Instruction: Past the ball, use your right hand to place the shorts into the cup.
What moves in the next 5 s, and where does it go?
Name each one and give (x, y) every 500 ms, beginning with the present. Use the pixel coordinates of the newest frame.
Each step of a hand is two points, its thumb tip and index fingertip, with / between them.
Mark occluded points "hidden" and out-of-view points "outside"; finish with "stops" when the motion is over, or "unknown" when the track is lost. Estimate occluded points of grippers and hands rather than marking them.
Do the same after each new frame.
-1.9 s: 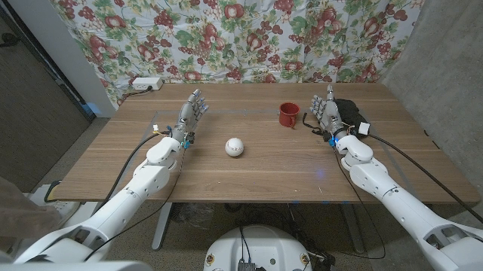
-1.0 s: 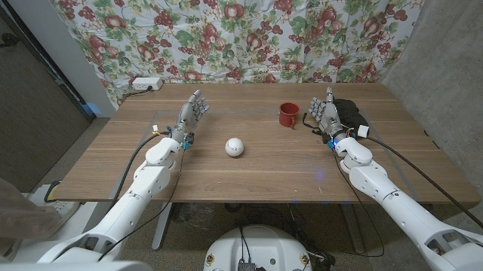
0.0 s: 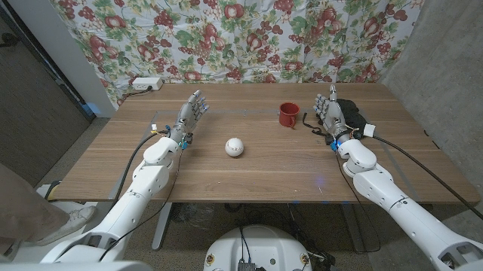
right robot hand: (333, 85)/(318, 95) (333, 85)/(320, 94) (332, 84)/(321, 93) (331, 84)/(322, 93) (331, 85)/(324, 93) (328, 85)/(326, 95) (325, 86)/(328, 96) (321, 87)/(328, 93) (318, 89)/(329, 89) (316, 91)/(331, 87) (314, 92)/(333, 85)

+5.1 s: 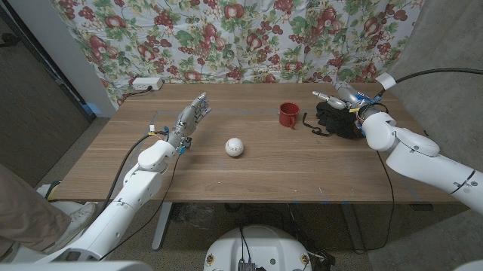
right robot hand: (313, 93)/(334, 85) (316, 93)/(339, 85) (320, 94)/(342, 84) (321, 94)/(343, 84) (321, 95)/(344, 84) (322, 96)/(345, 83) (323, 97)/(345, 83) (324, 98)/(344, 83) (324, 100)/(345, 85) stops

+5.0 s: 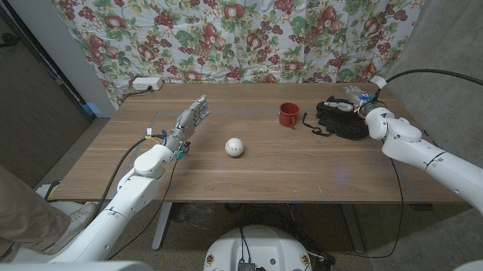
right robot hand: (325, 103)/(344, 89) (326, 105)/(346, 90) (327, 106)/(346, 91) (326, 107)/(346, 93) (325, 108)/(345, 93) (325, 108)/(344, 94) (325, 110)/(343, 96) (324, 111)/(342, 98) (324, 113)/(341, 100) (323, 115)/(340, 102) (325, 117)/(340, 103)

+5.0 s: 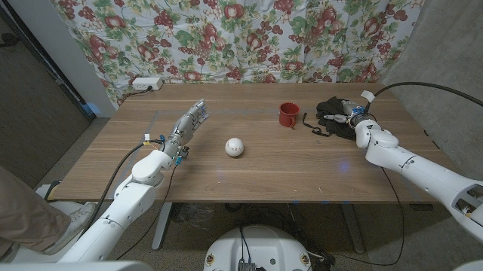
right robot hand: (325, 117)/(340, 103) (325, 118)/(341, 105) (325, 119)/(342, 106) (326, 120)/(342, 108) (327, 120)/(343, 109) (330, 120)/(343, 110) (335, 120)/(343, 111) (337, 120)/(343, 112) (337, 120)/(341, 114) (336, 118)/(339, 111) (335, 112)/(337, 104)

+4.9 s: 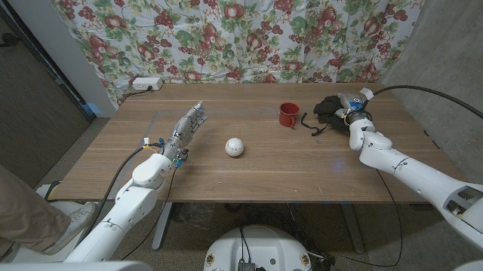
black shorts: (339, 114) (339, 108) (338, 102) (336, 94) (332, 89) (326, 86) (319, 84) (313, 84) (307, 84) (303, 84) (300, 84)
right robot hand: (335, 113)/(337, 105) (336, 107)/(337, 100) (335, 102)/(337, 94) (334, 94)/(335, 87) (331, 89)/(332, 81) (325, 87)/(326, 78) (319, 84)/(319, 76) (313, 84)/(313, 76) (307, 84)/(307, 75) (303, 84)/(303, 76) (301, 84)/(301, 76)

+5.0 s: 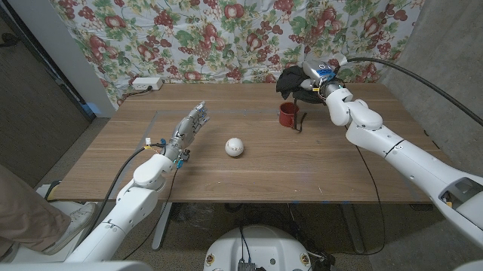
black shorts: (300, 84) (299, 85) (297, 88) (296, 90) (295, 93) (294, 95) (292, 97) (291, 98) (291, 100) stops
right robot hand: (300, 84)/(301, 76) (299, 85)/(299, 77) (297, 88)/(298, 79) (296, 90)/(297, 82) (296, 93)/(297, 84) (295, 95)/(297, 86) (293, 96)/(295, 89) (292, 98)/(294, 91) (292, 100)/(293, 93) stops

